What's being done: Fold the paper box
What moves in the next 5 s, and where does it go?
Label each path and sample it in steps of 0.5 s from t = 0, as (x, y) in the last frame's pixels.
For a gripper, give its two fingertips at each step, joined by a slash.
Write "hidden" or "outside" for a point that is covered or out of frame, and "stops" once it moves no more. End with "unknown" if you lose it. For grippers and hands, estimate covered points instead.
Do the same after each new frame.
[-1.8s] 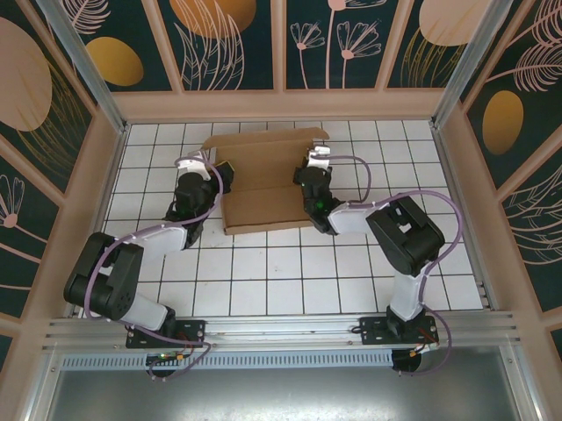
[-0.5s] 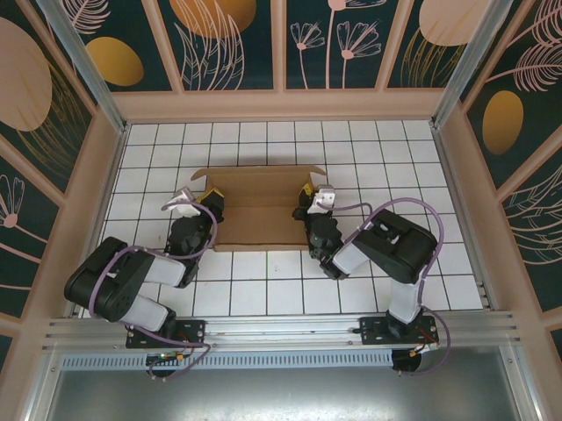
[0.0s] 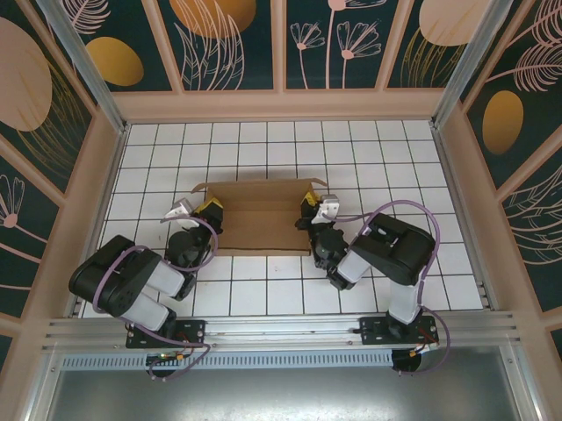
brown cardboard box: (261, 218) (260, 223) (257, 226) (254, 228) (253, 226) (256, 221) (262, 219) stops
robot's left gripper: (212, 201)/(216, 199) (211, 205)/(215, 203) (209, 209)/(212, 207) (205, 211)/(206, 210) (207, 208)/(208, 208) (209, 205)/(209, 205) (218, 197)/(218, 197) (218, 203)/(229, 201) (209, 214)/(219, 208) (180, 231)/(192, 219) (179, 181)/(193, 173)
robot's right gripper: (310, 194)/(311, 194) (308, 199)/(309, 199) (303, 205)/(303, 205) (298, 221)/(305, 221) (292, 222)/(310, 217) (309, 211)/(317, 207) (292, 156)/(296, 154) (272, 189)/(275, 188) (277, 199)/(281, 198) (281, 201)/(284, 200) (288, 211)/(291, 210)

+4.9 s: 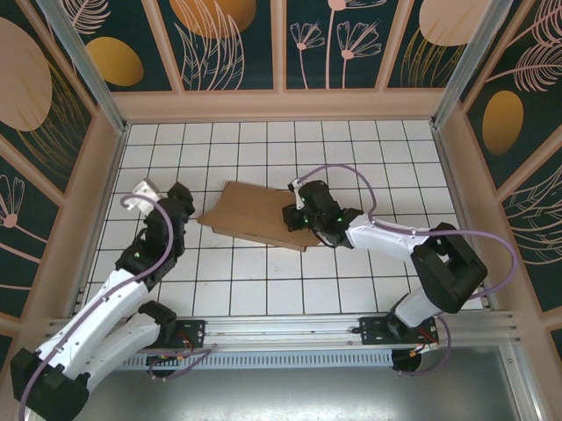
robot's left gripper: (163, 197)/(176, 186) (230, 194)/(232, 193) (238, 211)/(238, 211) (239, 215)/(239, 215) (229, 196)/(239, 192) (199, 190)/(223, 185) (203, 208)/(224, 201) (223, 201)/(231, 198) (230, 198)/(232, 197) (224, 198)/(225, 198) (223, 195)/(223, 195)
robot's right gripper: (285, 211)/(287, 211) (310, 196)/(311, 196) (303, 215)/(303, 214) (300, 222)/(300, 222) (299, 213)/(308, 212) (303, 209)/(326, 209) (313, 211)/(336, 217) (315, 215)/(335, 224) (314, 212)/(328, 224) (314, 206)/(328, 218) (300, 203)/(312, 215)

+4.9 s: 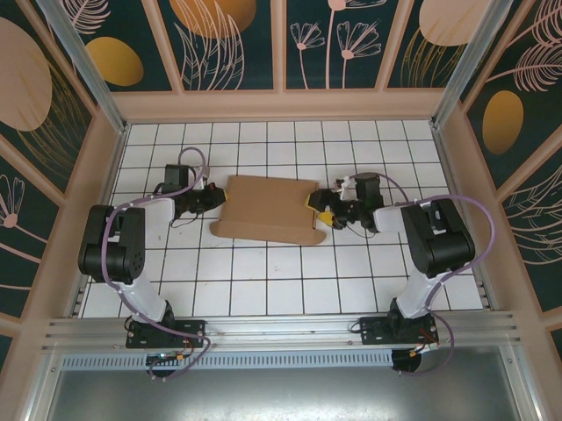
brown cardboard box: (269, 210) (263, 207) (262, 205) (258, 200) (256, 195) (256, 195) (263, 202) (266, 201) (263, 202) (261, 204) (258, 204)
robot's left gripper: (224, 198)/(225, 198) (220, 193)/(220, 193) (220, 191)/(220, 191) (214, 187)/(214, 187) (210, 188)/(211, 188) (210, 188)/(210, 188) (199, 200)/(206, 193) (226, 219)/(235, 204) (234, 229)/(241, 215) (238, 225)/(246, 211) (243, 222)/(250, 208)
robot's right gripper: (306, 203)/(317, 216) (297, 204)/(309, 216) (294, 202)/(307, 213) (295, 197)/(305, 210) (299, 189)/(312, 201) (283, 188)/(290, 196) (296, 204)/(300, 212) (293, 205)/(298, 211) (288, 209)/(294, 216) (286, 212)/(291, 218) (281, 215)/(285, 222)

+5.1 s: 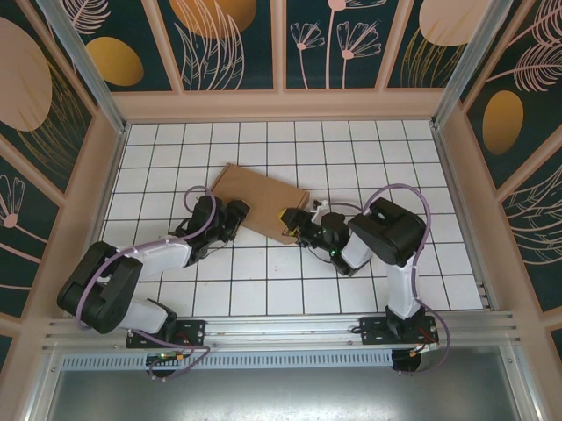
brown cardboard box: (256, 203) (252, 195) (257, 203) (266, 208) (264, 203) (260, 199) (256, 194) (253, 189) (255, 199) (261, 219) (267, 239)
robot's left gripper: (241, 221)/(248, 208) (236, 210)/(243, 198) (233, 194)/(249, 193) (236, 189)/(253, 203) (247, 211)/(255, 230) (247, 205)/(254, 222) (247, 203)/(250, 221) (245, 190)/(247, 204) (243, 187)/(245, 197) (263, 201)/(265, 218) (267, 236)/(270, 253)
robot's right gripper: (278, 214)/(282, 222) (275, 207)/(276, 216) (283, 201)/(284, 210) (293, 209)/(297, 218) (293, 205)/(297, 214) (290, 202)/(293, 213) (288, 200)/(290, 211) (286, 200)/(286, 211) (294, 194)/(294, 208) (327, 168)/(338, 179) (314, 199)/(324, 208)

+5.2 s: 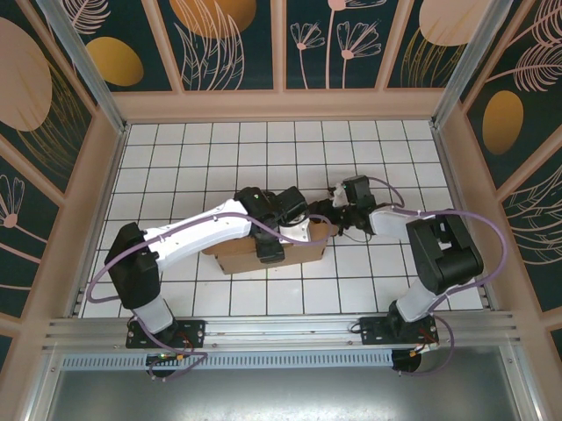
brown cardboard box: (270, 246) (270, 245) (270, 243) (271, 242) (271, 242) (271, 242) (271, 242) (270, 243) (268, 245) (270, 246) (277, 236)
robot's left gripper: (271, 237)/(274, 256) (274, 239)/(277, 257) (276, 236)/(279, 251) (277, 235)/(279, 250) (277, 235)/(279, 250) (277, 235)/(279, 250) (277, 234)/(280, 249) (278, 229)/(282, 248) (278, 228)/(284, 246) (273, 230)/(278, 248) (282, 224)/(286, 240)
robot's right gripper: (303, 217)/(311, 225) (315, 203)/(324, 210) (329, 186)/(340, 190) (320, 216)/(333, 219) (314, 223)/(325, 227) (321, 214)/(329, 218) (314, 219)/(316, 220) (312, 221)/(314, 222) (312, 218)/(315, 219) (312, 217)/(316, 218) (306, 219)/(312, 221)

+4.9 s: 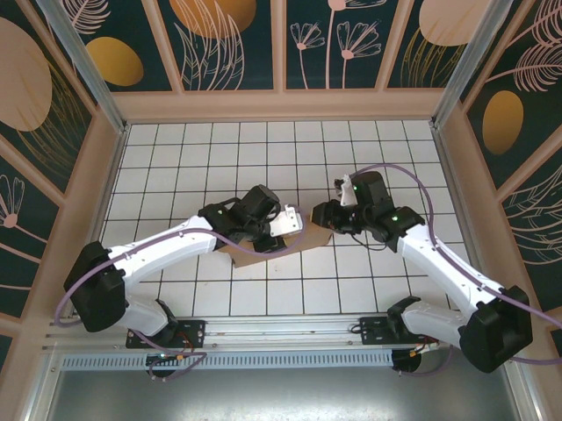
robot's left gripper: (280, 226)/(284, 242) (282, 222)/(286, 237) (278, 214)/(285, 235) (274, 197)/(285, 220) (234, 188)/(250, 189) (210, 224)/(223, 211) (208, 233)/(221, 220) (212, 224)/(224, 211) (218, 234)/(230, 222) (223, 233)/(230, 224) (223, 232)/(226, 227)
robot's right gripper: (310, 217)/(316, 220) (298, 217)/(303, 219) (294, 211)/(298, 213) stops

